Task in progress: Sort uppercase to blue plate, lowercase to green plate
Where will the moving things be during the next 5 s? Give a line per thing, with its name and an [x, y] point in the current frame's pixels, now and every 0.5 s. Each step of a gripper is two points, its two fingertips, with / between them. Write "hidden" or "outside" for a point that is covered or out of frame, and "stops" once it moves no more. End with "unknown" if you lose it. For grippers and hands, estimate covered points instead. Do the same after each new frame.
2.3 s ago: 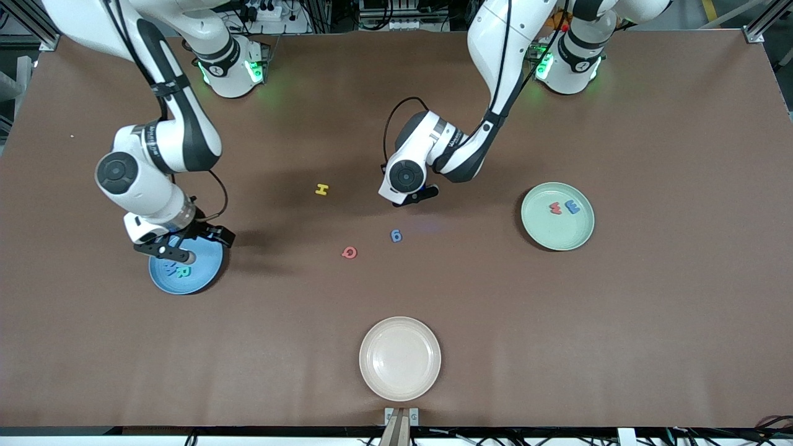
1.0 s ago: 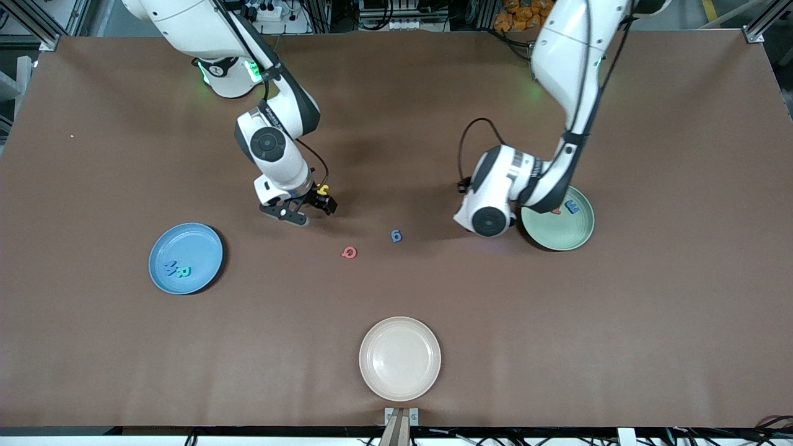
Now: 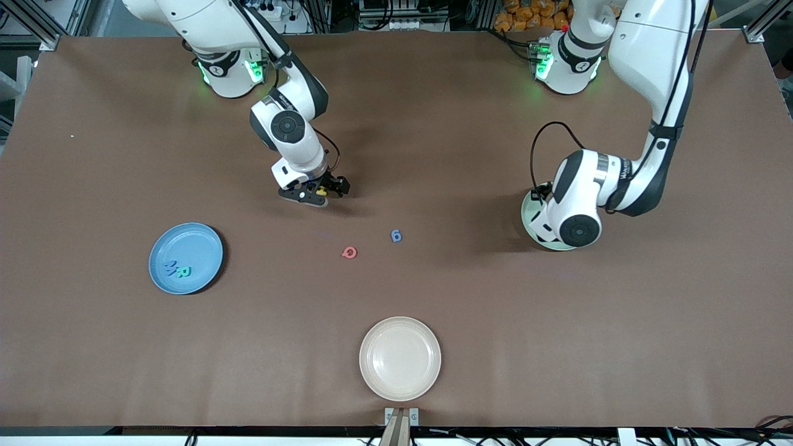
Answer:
yellow letter H: [322, 190] [322, 190] [322, 190] [322, 190] [310, 198] [284, 216] hidden [173, 254] [186, 262] stops
robot's left gripper: [550, 186]/[559, 185] [547, 197]/[556, 196] [541, 200]/[558, 199] [532, 203]/[553, 201] [508, 212]/[528, 208] [474, 233]/[493, 227] [446, 236]/[466, 230] [412, 249]/[432, 241] [389, 253]/[412, 247] [385, 246]/[405, 242] [387, 246]/[404, 243]
robot's right gripper: [312, 188]/[340, 194] [310, 189]/[338, 196] [309, 189]/[337, 195] [319, 193]/[329, 195] [317, 198]/[327, 201] [280, 222]/[290, 224] [208, 249]/[219, 250] [165, 256]/[182, 255] [160, 254]/[195, 252] stops

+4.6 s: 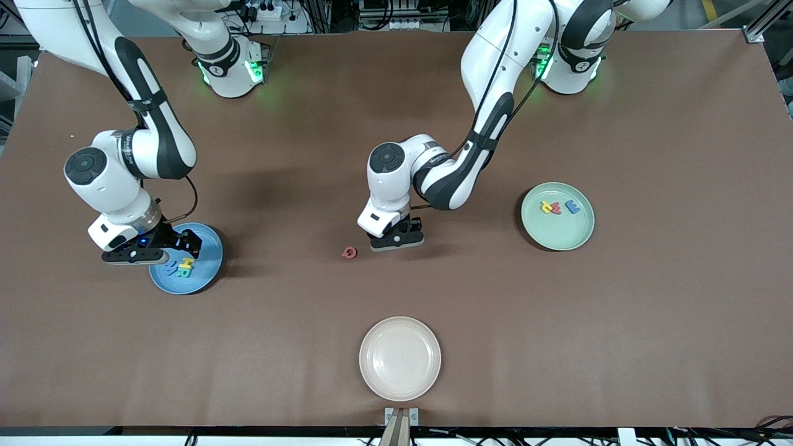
robot's left gripper: [386, 246]/[404, 243] [387, 246]/[405, 243] [387, 243]/[402, 240] [391, 242]/[399, 241] [396, 239]/[405, 237] [410, 232]/[419, 231] [430, 221]/[439, 221] [470, 214]/[479, 215] [505, 209]/[515, 211] [554, 206]/[563, 208] [579, 222]/[589, 225]
robot's right gripper: [160, 257]/[195, 256] [154, 257]/[189, 257] [146, 257]/[182, 258] [149, 258]/[186, 261] [168, 257]/[204, 262] [191, 253]/[227, 258] [254, 247]/[285, 256] [309, 246]/[338, 259] [330, 252]/[358, 264] [332, 250]/[360, 262] [336, 249]/[362, 260]

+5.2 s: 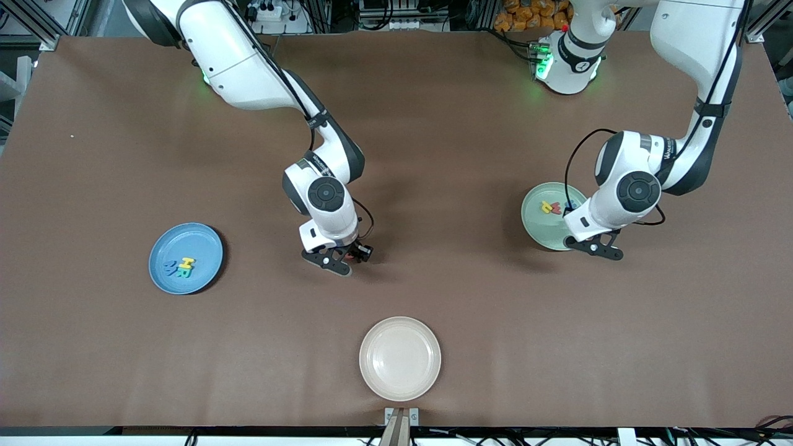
red letter Q: [349, 253] [347, 258] hidden hidden hidden hidden [200, 266] stops
robot's left gripper: [577, 227]/[587, 229] [560, 225]/[569, 227] [556, 223]/[569, 225] [558, 225]/[577, 228] [578, 224]/[599, 225] [622, 226]/[650, 225] [683, 213]/[731, 209] [685, 196]/[737, 193] [684, 196]/[735, 192] [686, 195]/[740, 192] [697, 196]/[750, 191]
robot's right gripper: [342, 252]/[359, 259] [343, 257]/[354, 262] [295, 282]/[307, 287] [211, 291]/[225, 293] [176, 270]/[189, 271] [165, 258]/[195, 261] [140, 233]/[177, 236] [123, 207]/[163, 209] [43, 185]/[94, 183] outside/[55, 123] outside/[57, 123]

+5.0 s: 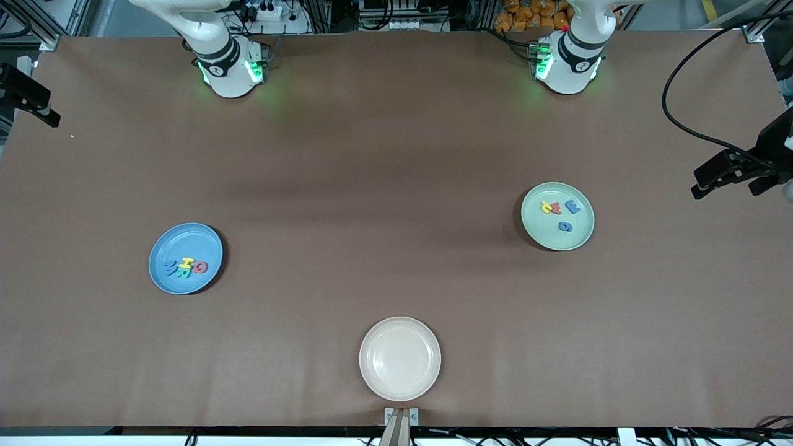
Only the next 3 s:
robot's left gripper: [696, 196]/[749, 191] [686, 204]/[739, 200] [692, 206]/[745, 202] [685, 204]/[738, 202] [678, 195]/[730, 193] stops

